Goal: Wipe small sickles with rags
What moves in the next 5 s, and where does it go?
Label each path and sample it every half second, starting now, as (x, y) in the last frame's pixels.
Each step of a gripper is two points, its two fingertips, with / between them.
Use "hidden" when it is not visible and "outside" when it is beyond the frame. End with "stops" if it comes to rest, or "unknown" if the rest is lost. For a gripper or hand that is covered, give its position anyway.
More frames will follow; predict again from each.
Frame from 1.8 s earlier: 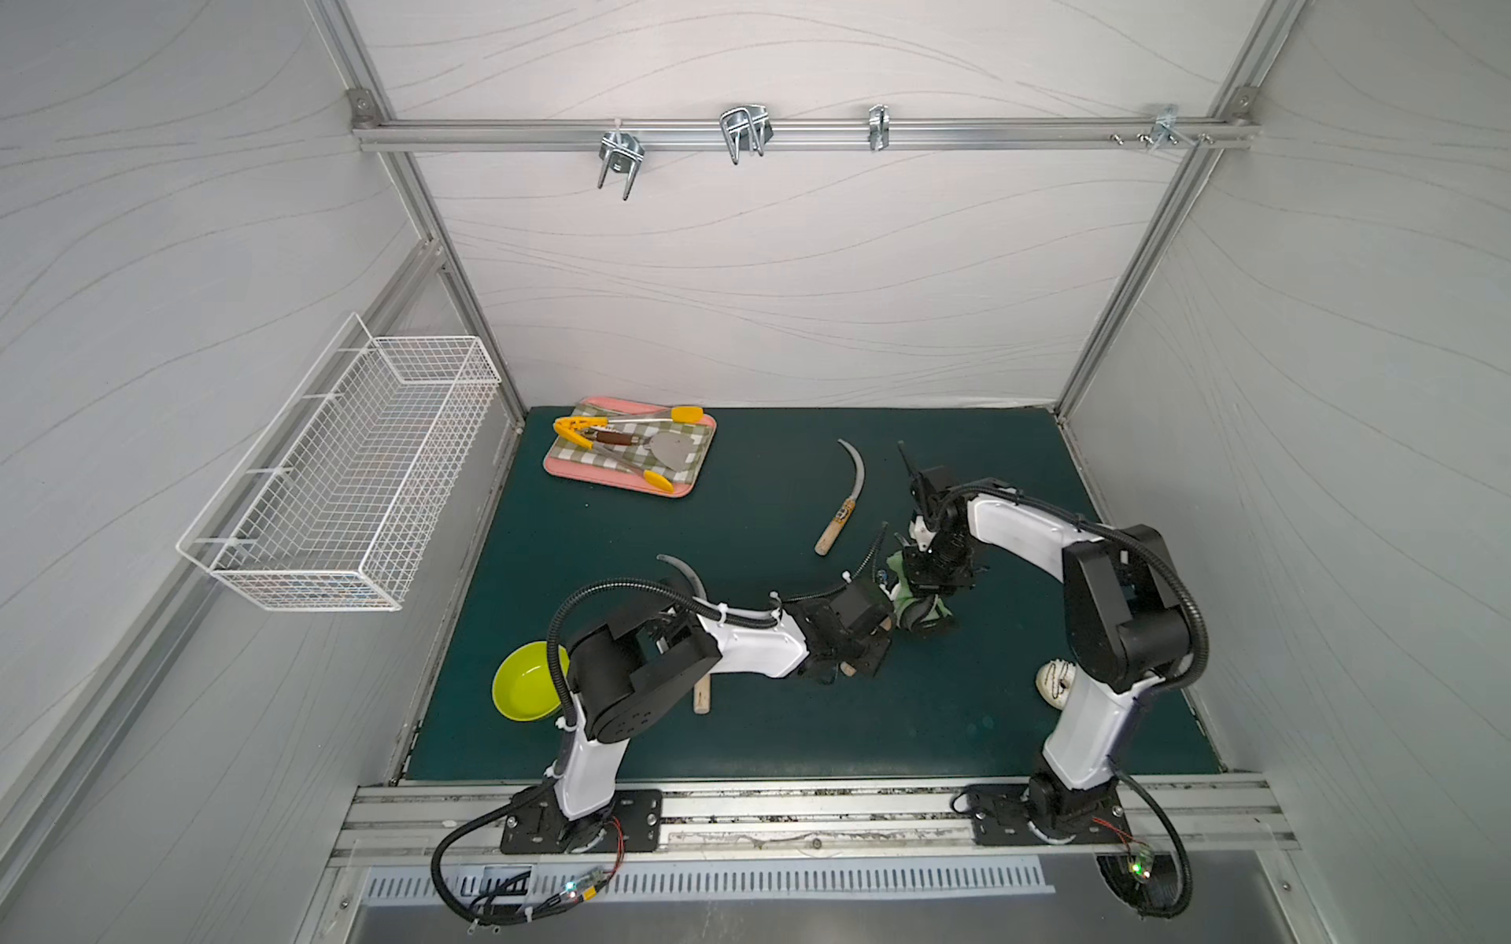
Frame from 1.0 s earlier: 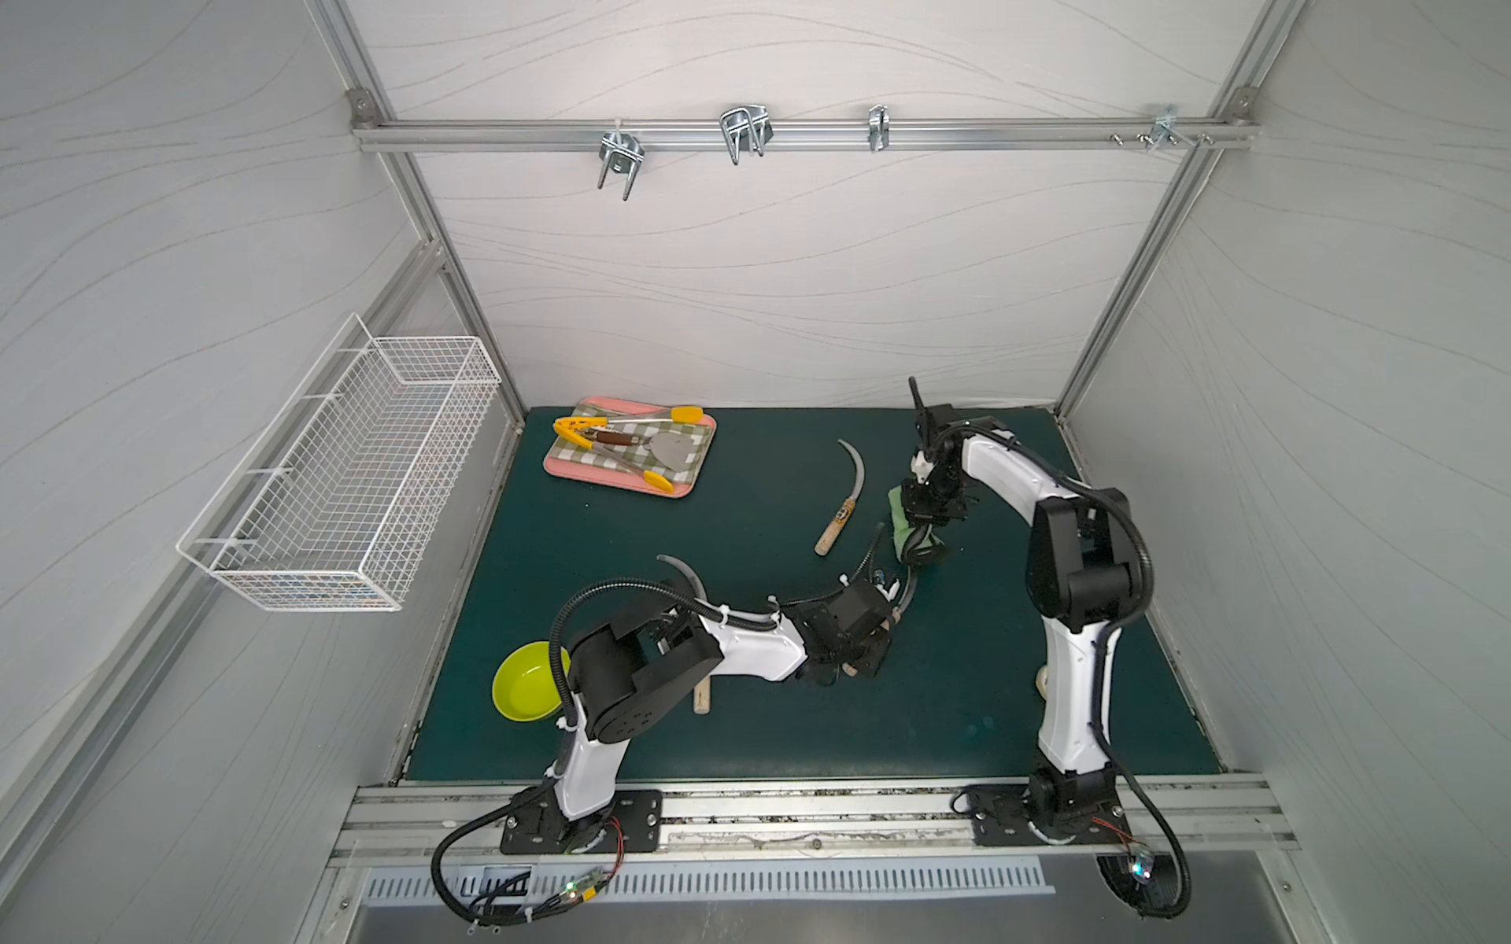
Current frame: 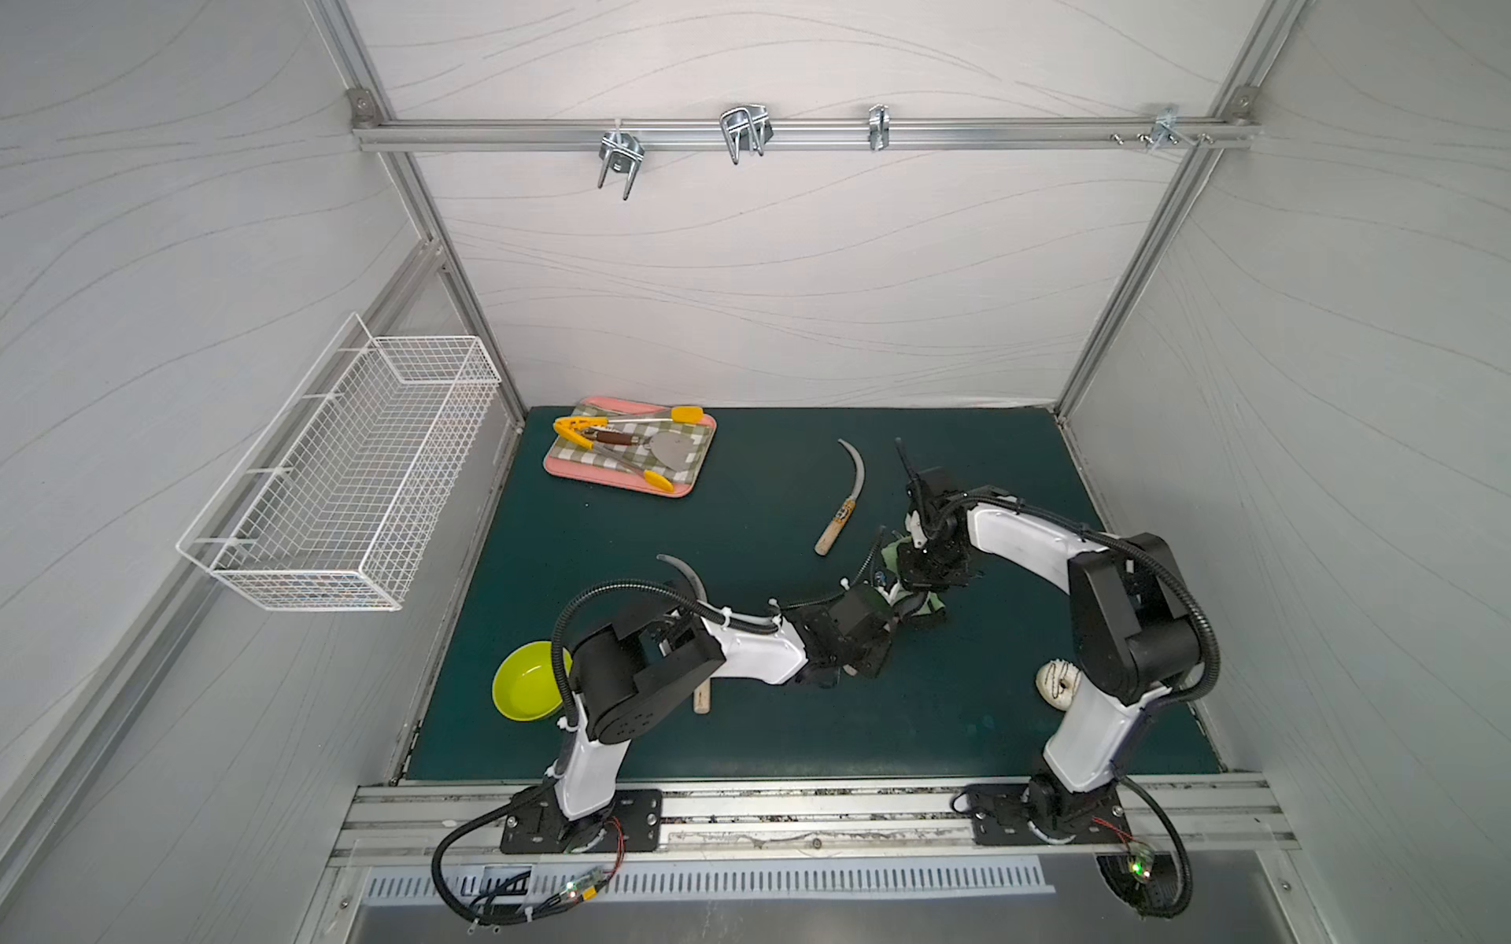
green rag: (911, 581) (913, 556) (915, 557) (933, 574) (948, 570) (951, 565) (936, 542) (914, 513) (889, 511) (866, 540) (886, 522)
small sickle with wooden handle: (885, 616) (885, 616) (885, 616) (885, 613) (885, 608) (883, 605) (857, 567) (857, 533) (855, 521) (845, 499) (839, 489)
left gripper: (874, 663)/(857, 651) (874, 663)/(857, 651) (874, 663)/(857, 651) (875, 662)/(859, 650) (881, 653)/(864, 641) (879, 645)/(863, 633) (858, 591)/(851, 580) (863, 551)/(859, 540) (859, 539)/(856, 528) (848, 522)/(846, 509) (844, 505)/(841, 494)
right gripper: (907, 581)/(916, 585) (909, 555)/(919, 559) (911, 555)/(921, 559) (930, 573)/(938, 580) (946, 570)/(951, 577) (949, 565)/(954, 572) (934, 544)/(938, 551) (911, 514)/(915, 522) (881, 512)/(886, 520) (855, 542)/(860, 551) (876, 525)/(881, 533)

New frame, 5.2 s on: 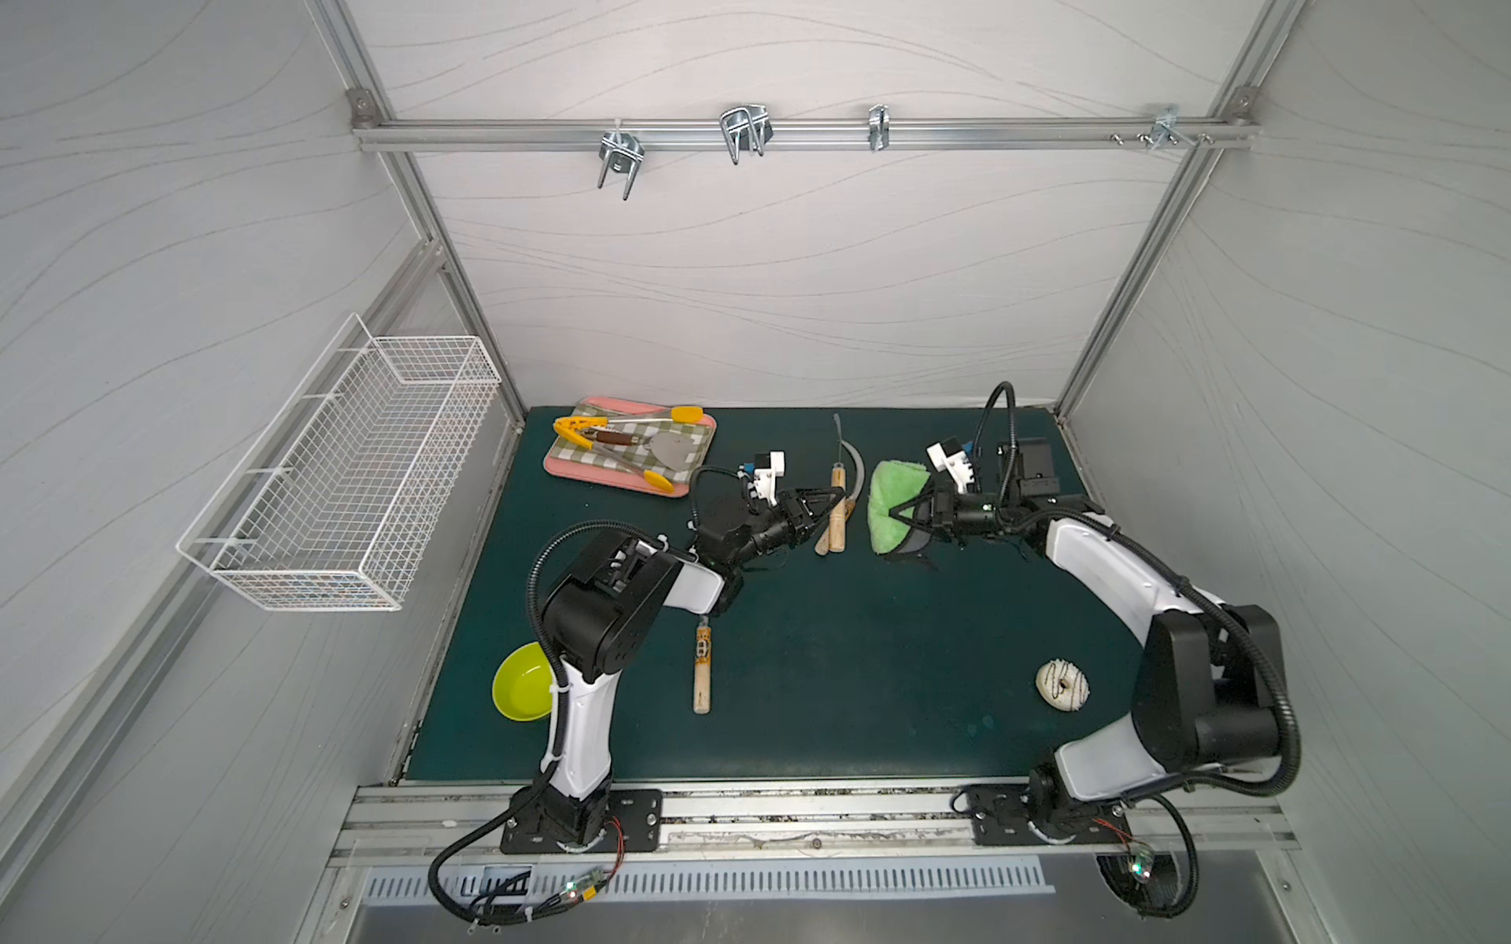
green rag: (899, 507) (882, 506) (859, 535) (844, 565) (861, 503) (853, 555) (907, 560) (921, 570) (921, 585) (904, 592) (890, 595)
small sickle with wooden handle: (838, 489) (843, 506) (841, 506) (834, 492) (835, 501) (832, 493) (827, 502) (825, 510) (824, 517) (833, 526) (841, 537)
left gripper: (843, 500)/(841, 491) (847, 518)/(844, 507) (846, 518)/(841, 507) (839, 503)/(834, 493) (840, 513)/(835, 501) (835, 503)/(832, 491) (832, 512)/(827, 502) (829, 521)/(825, 511) (826, 529)/(824, 519) (838, 538)/(833, 529) (844, 547)/(841, 535)
right gripper: (890, 510)/(895, 517) (872, 508)/(877, 515) (848, 537)/(853, 545) (832, 565)/(837, 574) (849, 505)/(854, 513) (841, 556)/(846, 563) (897, 562)/(901, 569) (910, 568)/(917, 575) (909, 578)/(918, 585) (909, 550)/(923, 569) (884, 545)/(899, 563)

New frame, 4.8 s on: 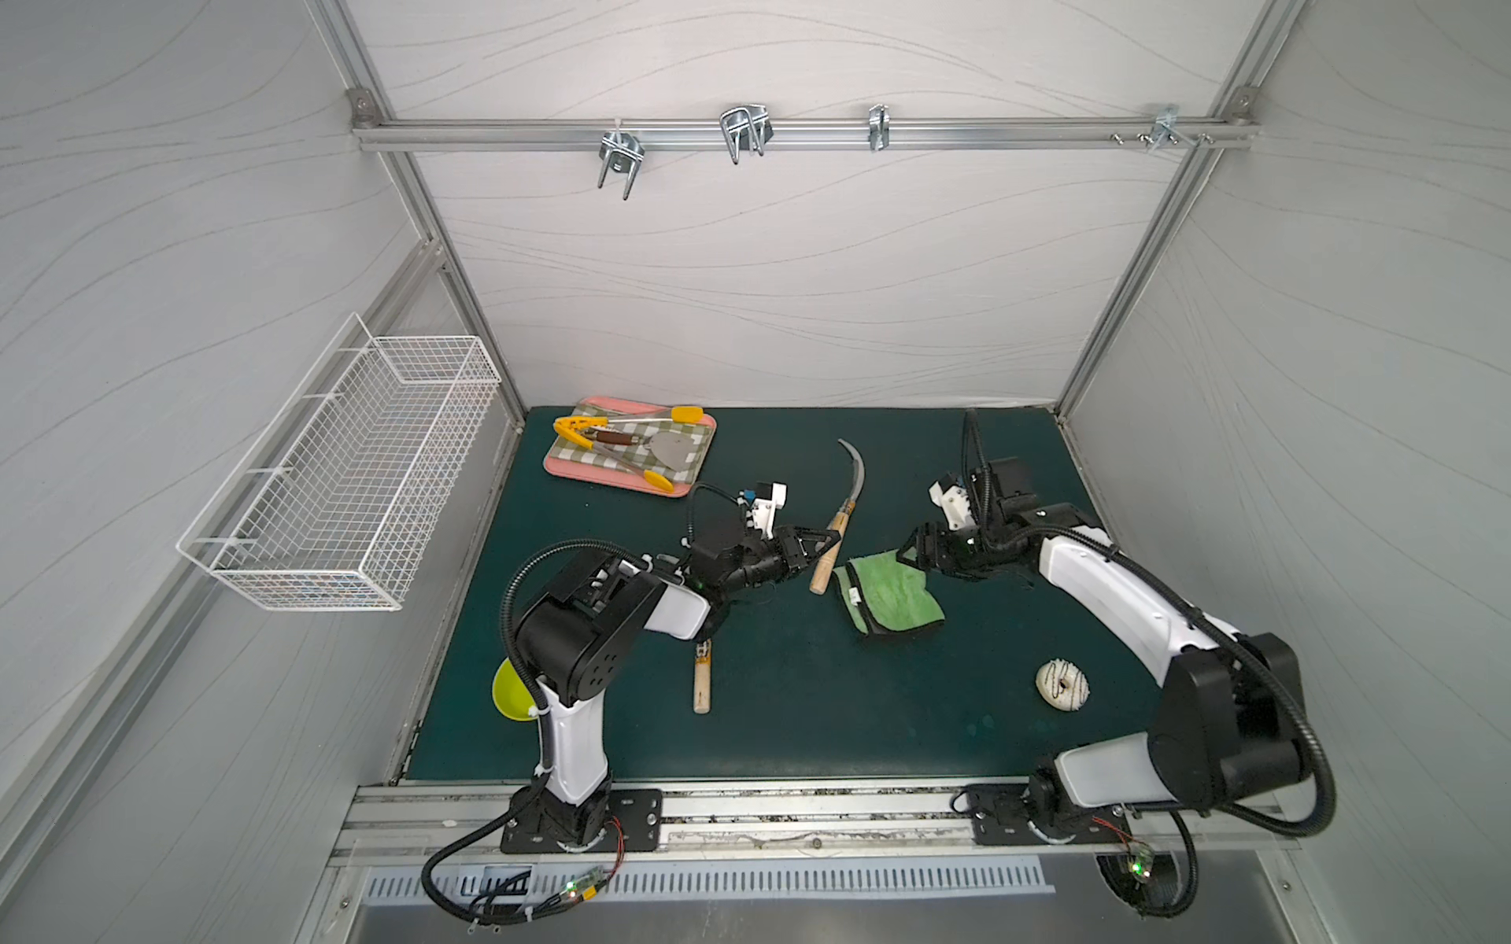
green rag: (890, 595) (890, 595) (890, 595) (890, 595) (890, 595) (890, 595) (890, 595) (890, 595) (886, 597) (885, 592) (891, 564)
small sickle with wooden handle: (836, 531) (850, 550) (855, 555) (866, 526) (865, 524) (844, 520) (822, 517) (813, 527) (804, 535) (799, 537) (813, 537)
left gripper: (838, 543)/(836, 531) (857, 555)/(852, 544) (862, 559)/(857, 548) (871, 573)/(855, 559) (870, 573)/(853, 559) (845, 569)/(834, 555) (820, 565)/(815, 550) (811, 574)/(806, 560) (804, 582)/(799, 568) (800, 583)/(795, 569) (813, 583)/(809, 569)
right gripper: (897, 550)/(914, 569) (858, 535)/(870, 552) (855, 536)/(864, 550) (864, 512)/(871, 526) (864, 508)/(871, 529) (862, 519)/(874, 539) (860, 530)/(876, 549) (874, 558)/(890, 579) (872, 578)/(892, 589) (884, 578)/(897, 586) (900, 555)/(906, 562)

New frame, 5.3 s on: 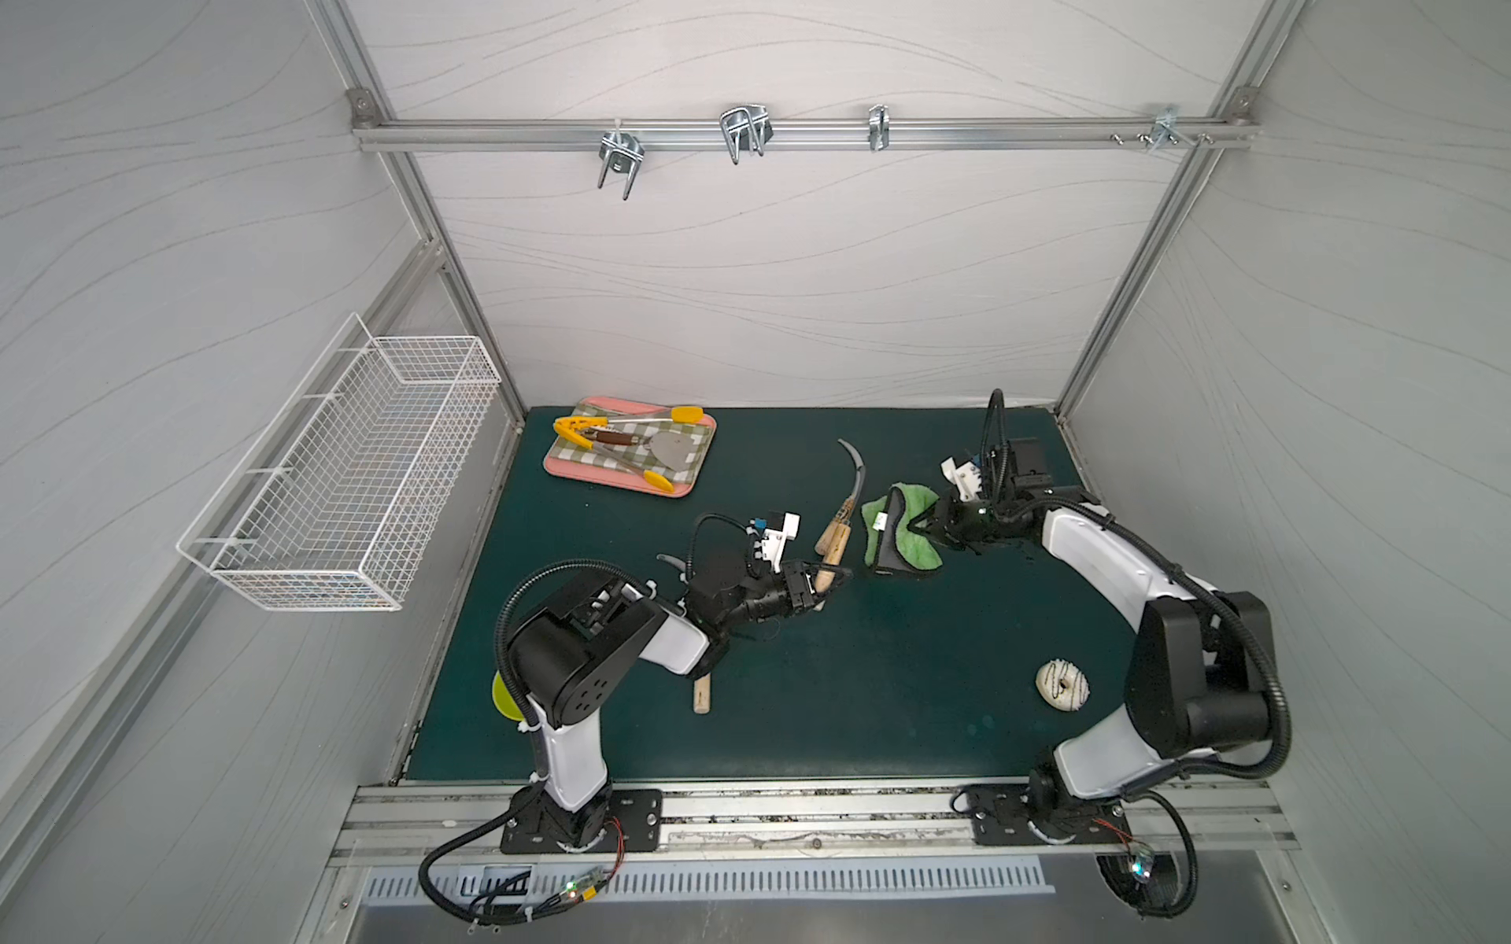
green rag: (899, 529) (892, 501) (886, 492) (906, 497) (900, 482) (889, 464) (869, 470) (849, 485) (900, 470) (881, 449) (879, 452)
right gripper: (911, 524)/(916, 531) (895, 496)/(900, 503) (880, 487)/(885, 494) (905, 492)/(910, 499) (902, 476)/(906, 484) (893, 457)/(898, 464) (869, 465)/(874, 473) (845, 483)/(850, 492) (903, 463)/(908, 471) (885, 444)/(890, 451) (878, 445)/(883, 452)

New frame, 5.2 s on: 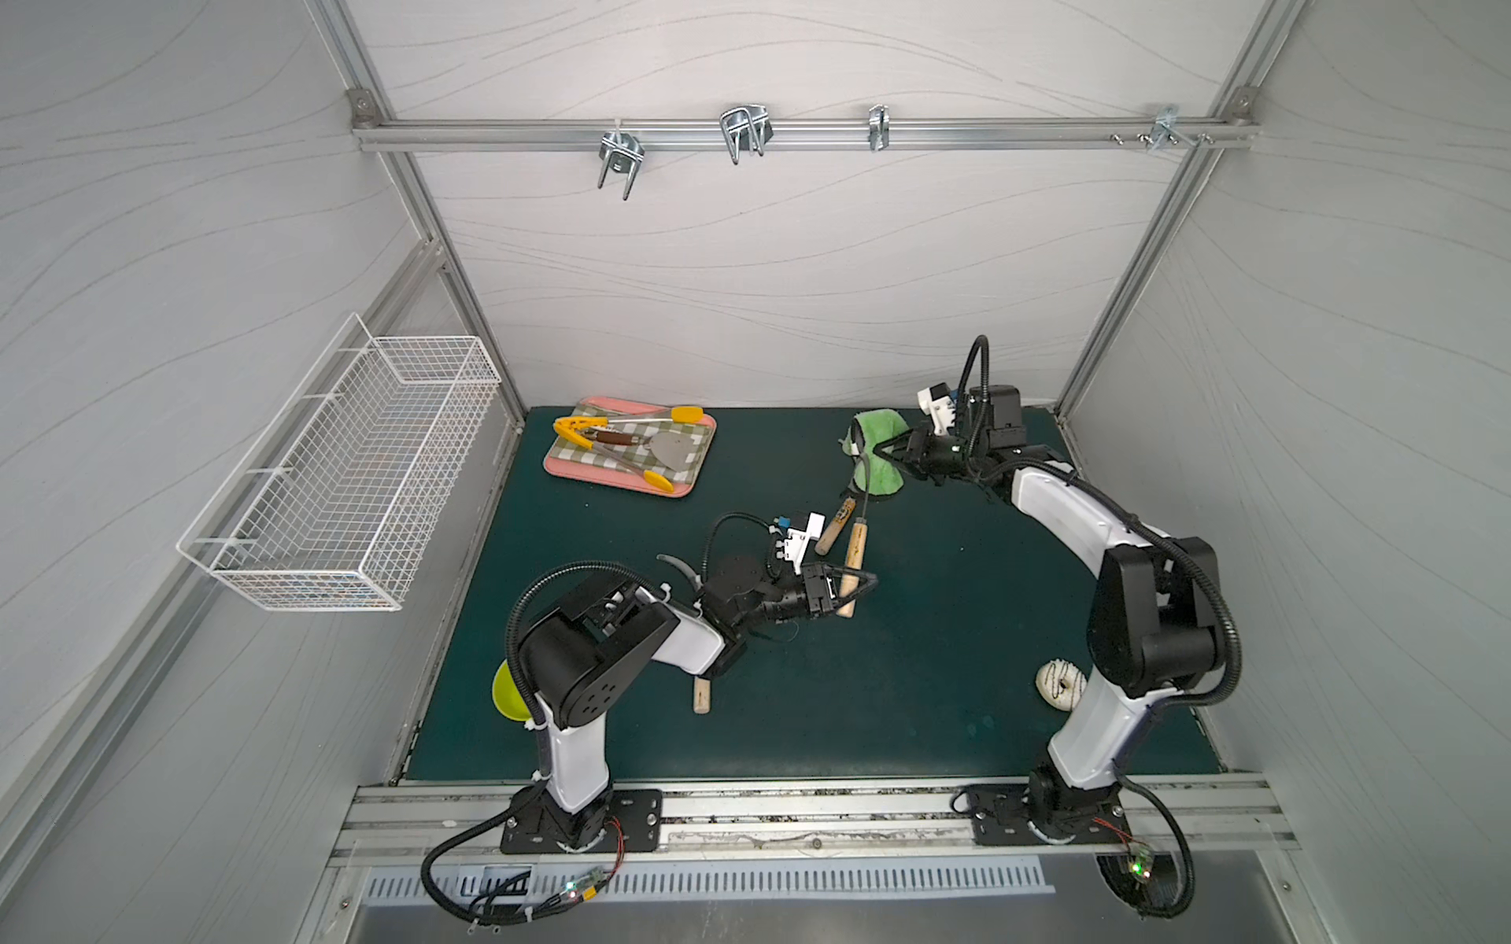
green rag: (878, 453) (870, 461) (872, 479) (896, 510) (923, 543) (929, 559) (918, 561) (902, 560) (891, 552) (889, 528) (877, 478)
small sickle with wooden handle: (857, 538) (855, 530) (847, 521) (833, 510) (829, 508) (833, 511) (840, 525) (851, 542) (857, 552) (854, 562) (862, 590)
left gripper: (859, 590)/(859, 573) (864, 582)/(861, 565) (856, 571)/(854, 554) (842, 556)/(840, 540) (833, 554)/(829, 538) (829, 563)/(820, 548) (830, 582)/(818, 569) (832, 605)/(819, 592) (832, 620)/(818, 608) (831, 633)/(817, 621) (833, 662)/(817, 648)
right gripper: (876, 446)/(881, 453) (866, 456)/(870, 464) (864, 477)/(869, 484) (895, 507)/(900, 514) (926, 539)/(931, 546) (931, 554)/(936, 562) (918, 556)/(923, 563) (898, 554)/(902, 561) (887, 546)/(891, 553) (889, 522)/(894, 529) (882, 473)/(887, 480)

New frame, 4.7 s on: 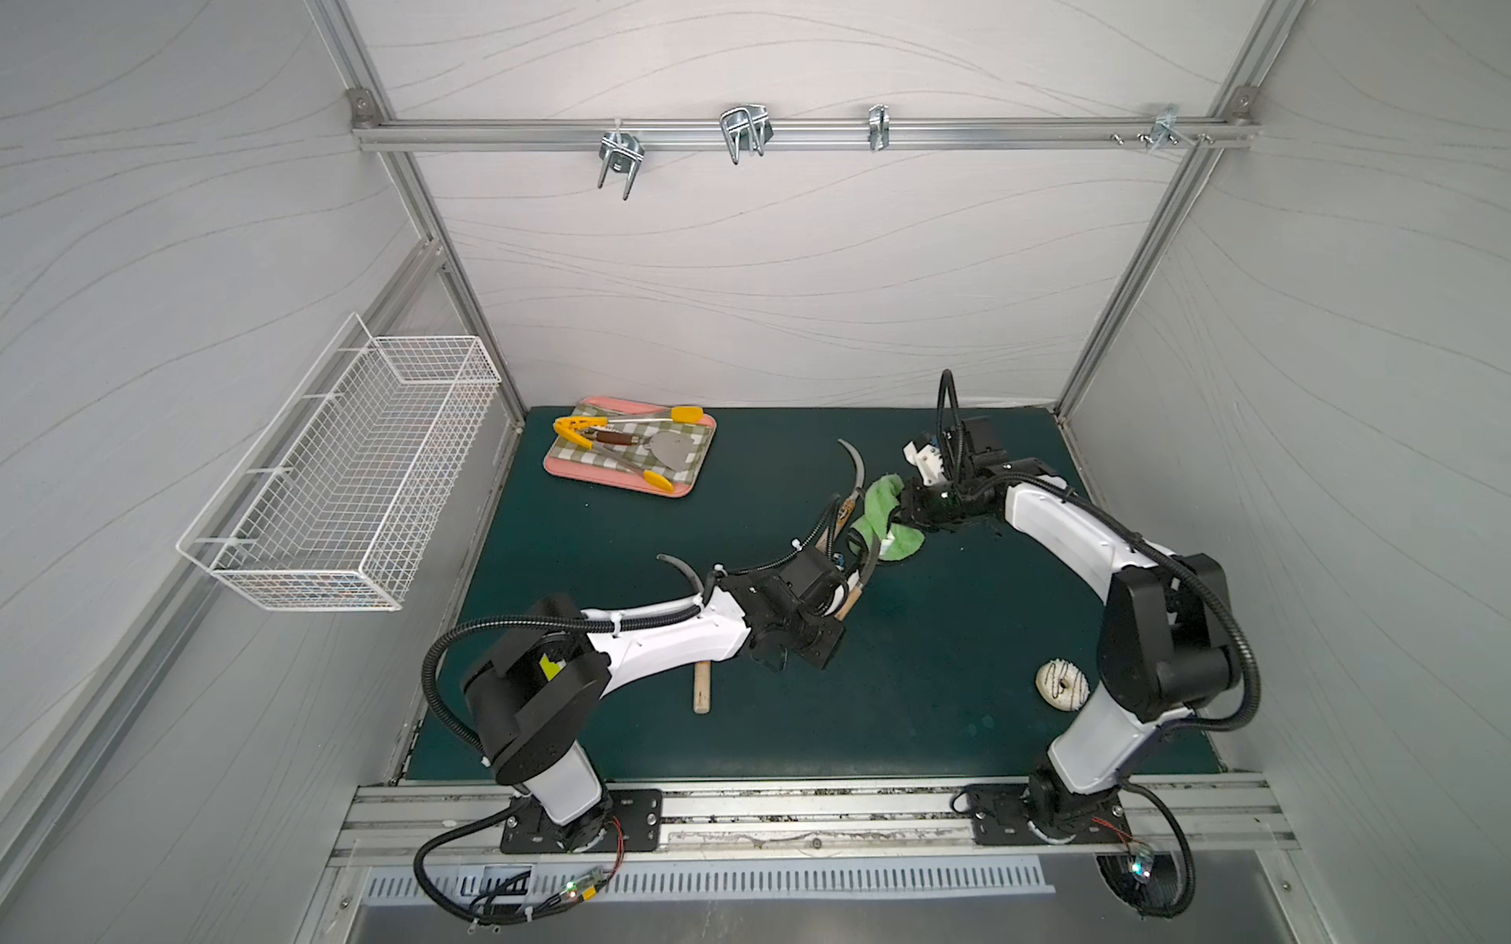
green rag: (888, 519) (871, 458) (925, 489) (935, 548) (933, 566) (930, 569) (930, 569) (930, 569) (924, 575) stops
small sickle with wooden handle: (852, 566) (866, 602) (824, 562) (820, 501) stops
left gripper: (831, 640)/(817, 628) (833, 673)/(817, 658) (800, 632)/(786, 621) (808, 550)/(794, 540) (808, 522)/(792, 513) (810, 514)/(791, 504) (808, 510)/(782, 503) (763, 580)/(729, 577) (727, 669)/(687, 669) (717, 690)/(694, 690) (727, 683)/(708, 681)
right gripper: (890, 512)/(895, 519) (878, 453)/(883, 460) (933, 484)/(937, 491) (942, 543)/(947, 550) (940, 561)/(944, 568) (937, 564)/(942, 571) (937, 564)/(942, 571) (937, 564)/(942, 571) (931, 568)/(935, 576) stops

